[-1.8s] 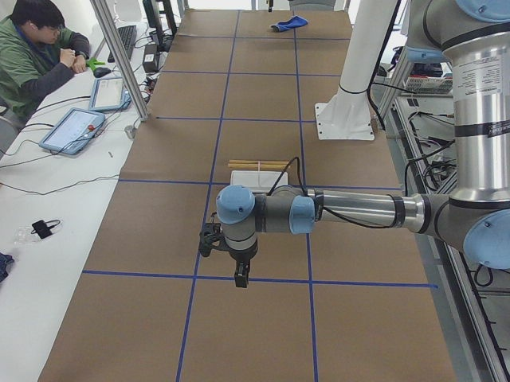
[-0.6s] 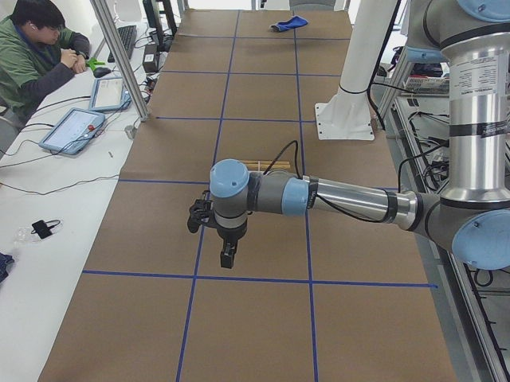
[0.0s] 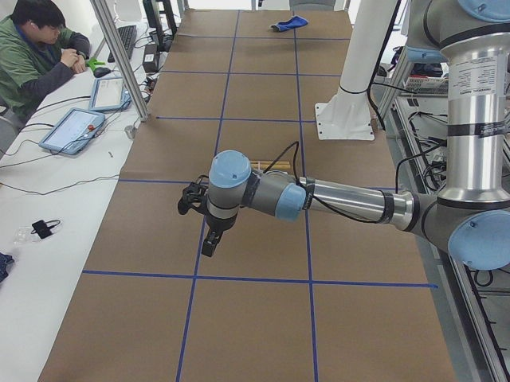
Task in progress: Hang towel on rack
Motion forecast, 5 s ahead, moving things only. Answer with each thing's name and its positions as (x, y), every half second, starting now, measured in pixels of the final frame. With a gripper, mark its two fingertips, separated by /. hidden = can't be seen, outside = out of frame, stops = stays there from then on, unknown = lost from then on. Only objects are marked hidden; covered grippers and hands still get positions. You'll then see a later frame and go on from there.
blue and grey towel: (290, 24) (290, 24) (290, 24) (290, 24) (290, 24) (290, 24) (288, 24) (284, 24) (275, 23) (262, 19) (248, 16)
robot's left gripper: (210, 252)/(222, 227) (211, 253)/(224, 228) (211, 252)/(224, 227) (210, 250)/(224, 225) (210, 250)/(224, 225) (210, 250)/(224, 225) (210, 249)/(224, 225) (210, 250)/(224, 226) (211, 251)/(224, 227) (210, 248)/(224, 224) (204, 232)/(217, 207)
robot's right gripper: (259, 6)/outside (265, 9)/(261, 1) (271, 18)/(266, 9) (281, 21)/(276, 13) (281, 25)/(275, 18) (280, 29)/(275, 22) (279, 28)/(277, 26) (276, 26)/(275, 26) (267, 15)/(267, 15) (258, 1)/(258, 1) outside

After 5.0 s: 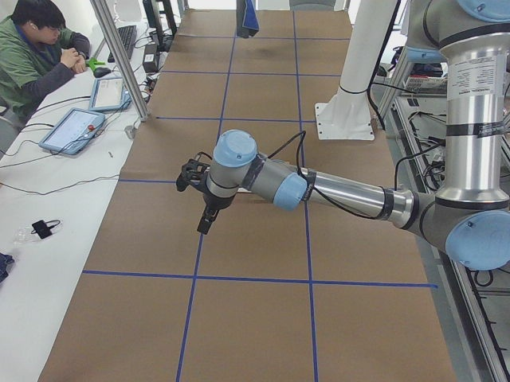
blue and grey towel: (247, 16) (248, 35) (249, 54) (249, 72) (249, 84) (249, 89) (249, 93) stops
robot's left gripper: (204, 229)/(216, 204) (205, 195)/(211, 168) (211, 155)/(209, 129) (219, 126)/(212, 104) (233, 107)/(224, 88) (242, 94)/(232, 76) (248, 92)/(238, 74) (247, 91)/(239, 78) (243, 85)/(243, 85) stops
robot's right gripper: outside (238, 14)/(238, 14) (240, 40)/(240, 40) (248, 55)/(247, 54) (250, 67)/(249, 67) (248, 72)/(247, 72) stops

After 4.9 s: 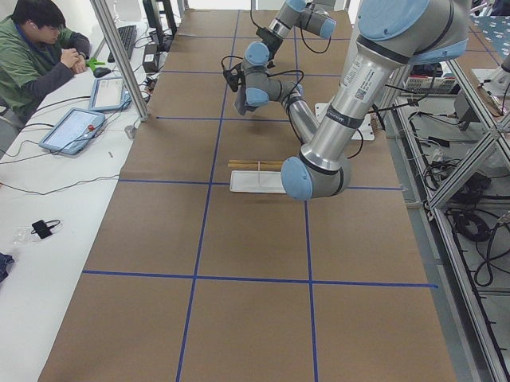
blue and grey towel: (246, 94) (246, 94) (240, 99) (237, 107) (240, 117) (242, 136) (244, 152) (246, 159) (248, 167) stops
robot's left gripper: (244, 85)/(243, 84) (243, 84)/(243, 84) (238, 84)/(238, 84) (230, 90)/(230, 90) (236, 101)/(236, 101) (238, 121)/(238, 121) (240, 142)/(240, 142) (241, 161)/(241, 161) (240, 171)/(240, 170) (233, 187)/(236, 172) (219, 208)/(226, 186)
robot's right gripper: (251, 74)/(251, 74) (250, 74)/(250, 73) (255, 75)/(246, 67) (246, 63)/(235, 54) (228, 52)/(220, 44) (218, 43)/(210, 36) (213, 33)/(205, 26) (215, 23)/(208, 18) (218, 15)/(211, 9) (225, 12)/(218, 6) (238, 10)/(233, 3)

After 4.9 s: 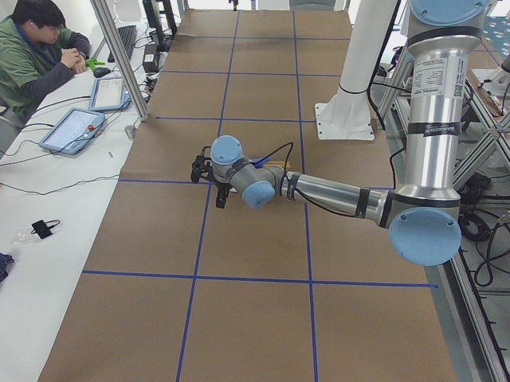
robot's left gripper: (222, 203)/(228, 181) (205, 245)/(216, 223) (212, 288)/(220, 262) (219, 293)/(226, 265) (224, 277)/(230, 249) (228, 278)/(235, 249) stops
robot's right gripper: (235, 10)/(230, 3) (246, 10)/(242, 2) (245, 10)/(242, 2) (245, 5)/outside (246, 5)/outside (247, 5)/outside (247, 6)/outside (247, 6)/outside stops

